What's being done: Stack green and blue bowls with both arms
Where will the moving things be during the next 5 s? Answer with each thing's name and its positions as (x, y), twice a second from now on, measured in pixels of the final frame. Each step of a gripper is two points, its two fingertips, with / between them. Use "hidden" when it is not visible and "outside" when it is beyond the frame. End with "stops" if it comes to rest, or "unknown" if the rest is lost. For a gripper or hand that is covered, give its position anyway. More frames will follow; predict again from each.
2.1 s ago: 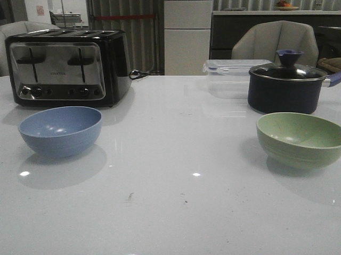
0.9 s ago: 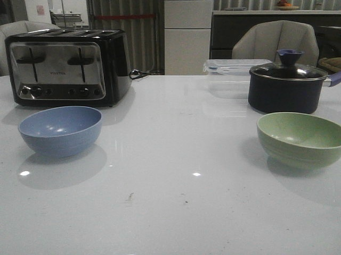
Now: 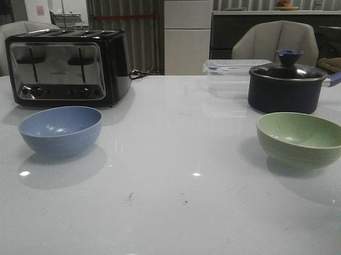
green bowl: (301, 140) (301, 140) (301, 140) (301, 140) (301, 140) (286, 130) (244, 110) (182, 156) (167, 165) stops
right gripper: outside outside outside outside outside (308, 132)/(325, 129) (272, 107)/(287, 105) (211, 148)/(230, 144) (208, 125)/(235, 121) (229, 77)/(259, 74) outside

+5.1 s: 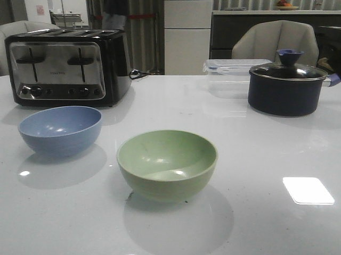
blue bowl: (61, 131) (61, 131) (61, 131) (61, 126) (66, 97) (137, 92) (162, 135) (165, 145) (167, 151) stops
left gripper: outside outside outside (16, 126)/(35, 127) (23, 91)/(42, 93) (94, 84)/(111, 84) (119, 114)/(135, 116) (119, 105)/(137, 106) (87, 84)/(106, 84) (35, 60)/(53, 59) outside

